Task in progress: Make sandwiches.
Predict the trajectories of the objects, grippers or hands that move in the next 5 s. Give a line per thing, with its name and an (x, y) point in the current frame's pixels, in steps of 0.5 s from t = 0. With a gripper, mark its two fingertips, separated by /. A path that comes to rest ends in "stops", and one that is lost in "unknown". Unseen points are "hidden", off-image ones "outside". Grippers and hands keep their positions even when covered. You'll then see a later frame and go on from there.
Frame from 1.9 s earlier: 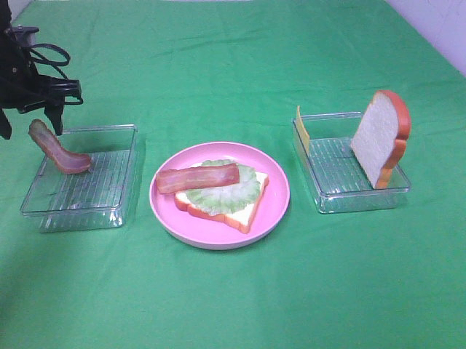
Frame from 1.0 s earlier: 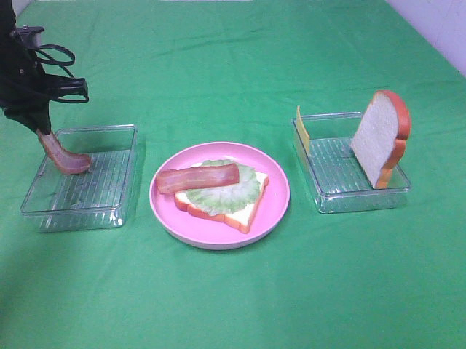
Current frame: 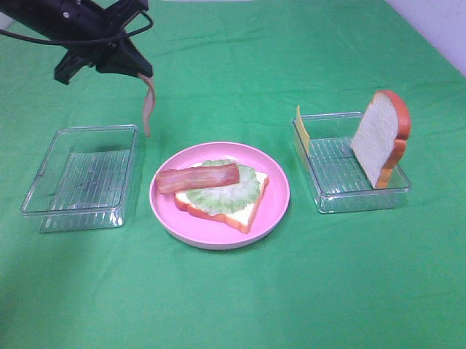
bacon strip: (149, 104) (193, 140) (237, 176) (240, 182) (237, 183) (233, 183) (229, 184) (226, 185) (222, 186) stops
left gripper: (147, 78)/(152, 75) (182, 116)/(187, 114) (216, 155)/(222, 153) outside outside outside outside outside outside outside outside

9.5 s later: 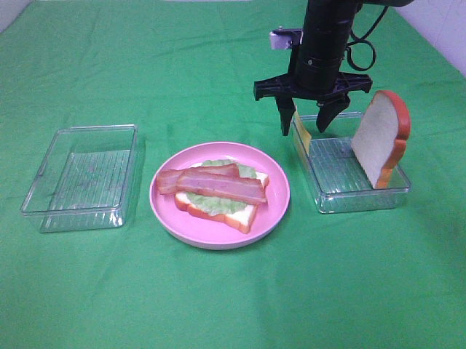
right gripper: (285, 135)/(320, 132) (284, 133)/(321, 129) (284, 131)/(321, 127) (284, 129)/(321, 125) (284, 127)/(322, 123) (284, 125)/(322, 120) (284, 123)/(322, 118) (283, 121)/(322, 116) (283, 121)/(321, 116) (284, 128)/(315, 123) (289, 132)/(314, 128)

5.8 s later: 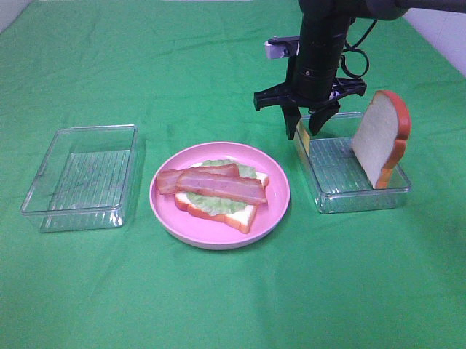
yellow cheese slice: (302, 135) (307, 136) (308, 111) (242, 126) (205, 160) (210, 177) (224, 174) (227, 179) stops
right gripper: (291, 139)/(314, 135) (303, 135)/(310, 132) (307, 104)/(314, 100) (243, 118)/(251, 114) (210, 155)/(218, 150) (221, 174)/(230, 169) (235, 168)/(248, 162) (237, 147)/(276, 139) (300, 85)/(350, 76) (362, 80)/(419, 79) (368, 110)/(418, 110)

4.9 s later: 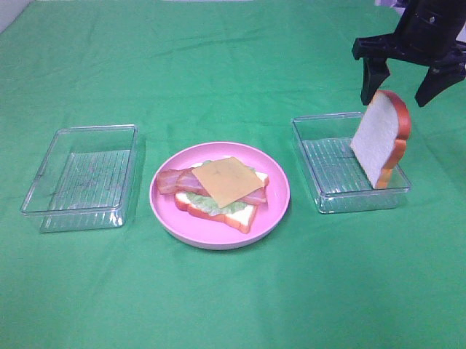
white bread slice: (380, 139) (380, 139) (382, 136) (339, 101) (292, 105) (252, 136) (211, 167) (215, 171) (219, 175) stops
right gripper: (366, 104)/(420, 105) (376, 126)/(411, 122) (384, 129)/(407, 123) (345, 92)/(367, 90) (300, 98)/(323, 101) (260, 130)/(282, 137) (221, 162)/(242, 173) (228, 172)/(259, 186) (235, 183)/(276, 198) (272, 161)/(319, 164) (365, 182)/(384, 195)

